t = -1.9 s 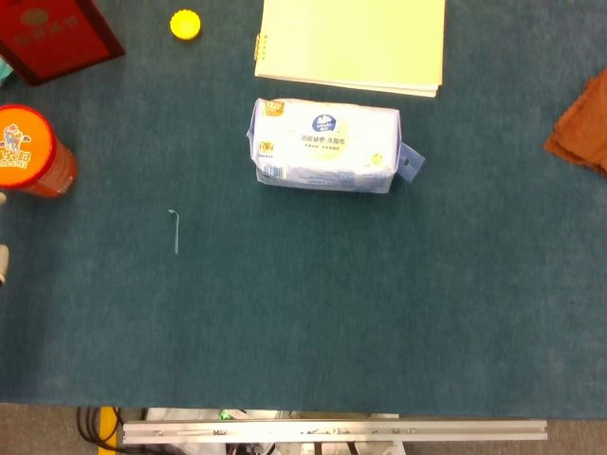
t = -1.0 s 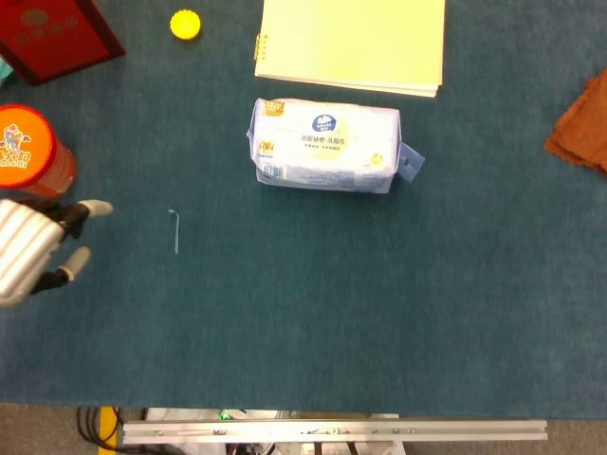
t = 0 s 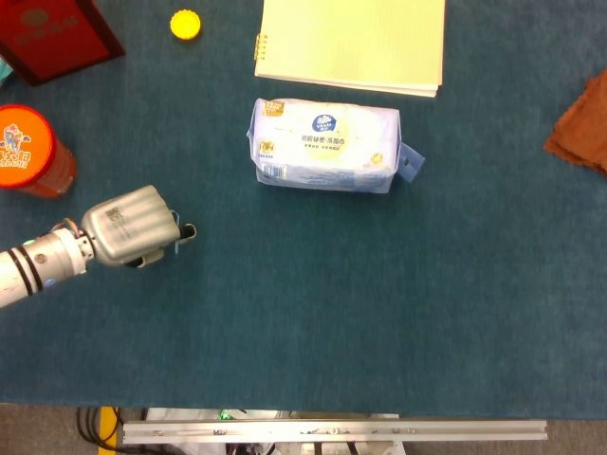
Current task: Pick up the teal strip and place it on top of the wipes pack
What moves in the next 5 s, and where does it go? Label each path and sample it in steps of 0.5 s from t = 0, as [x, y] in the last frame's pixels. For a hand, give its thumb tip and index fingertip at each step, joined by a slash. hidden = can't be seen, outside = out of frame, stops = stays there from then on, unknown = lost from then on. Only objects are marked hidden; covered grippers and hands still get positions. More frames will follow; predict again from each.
teal strip: [176, 230] hidden hidden [176, 230] [176, 230] [176, 230] [176, 230] [180, 230] [183, 226] [187, 218] [206, 206]
five-fingered robot hand: [161, 252]/[184, 239] [175, 249]/[199, 235] [180, 246]/[204, 233] [172, 245]/[194, 233] [171, 246]/[191, 235] [174, 246]/[189, 237] [176, 247]/[186, 239] [183, 244]/[186, 239] [186, 240]/[189, 236] [191, 234]/[193, 229] [210, 223]/[213, 217]

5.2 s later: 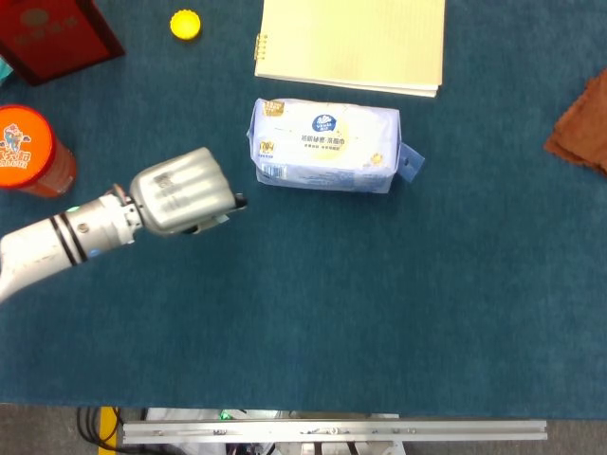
teal strip: [217, 200] [248, 188] [275, 173] hidden hidden hidden hidden hidden hidden [312, 143] [309, 143]
five-fingered robot hand: [222, 217]/[226, 211] [253, 205]/[257, 199] [278, 189]/[284, 183] [301, 172]/[308, 167] [321, 165]/[328, 160] [326, 161]/[333, 157] [322, 158]/[329, 153] [321, 156]/[328, 151] [316, 155]/[333, 146] [312, 159]/[350, 136] [305, 158]/[343, 133]

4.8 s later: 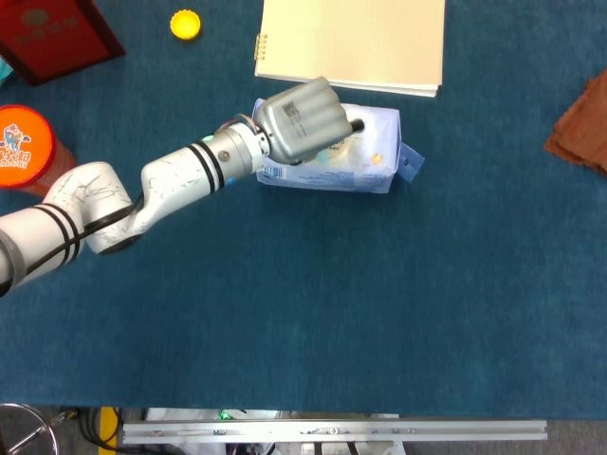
teal strip: [311, 141] [307, 146] [304, 146] [305, 146] [299, 145] [286, 140] [285, 141] [299, 140] [307, 146] stops
five-fingered robot hand: [312, 156]/[352, 131] [295, 161]/[329, 136] [283, 159]/[312, 134] [277, 159]/[304, 135] [270, 160]/[297, 136] [263, 159]/[290, 133] [265, 161]/[291, 136] [273, 165]/[300, 138] [275, 166]/[302, 139] [268, 160]/[295, 134] [263, 159]/[288, 133]

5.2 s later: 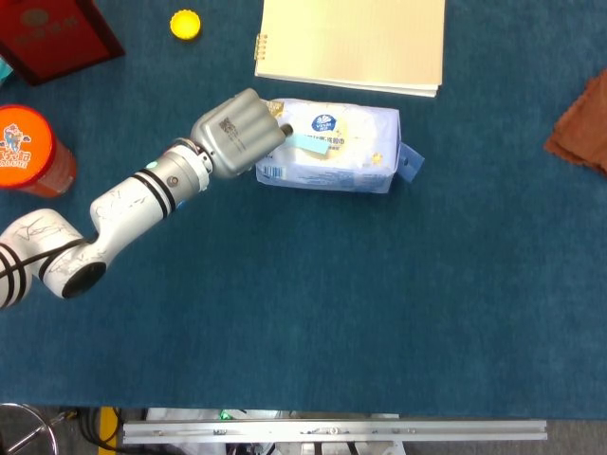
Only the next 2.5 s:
five-fingered robot hand: [261, 160]/[285, 134] [263, 165]/[287, 138] [267, 171]/[295, 141] [232, 113]/[246, 77] [55, 112]/[66, 59] outside

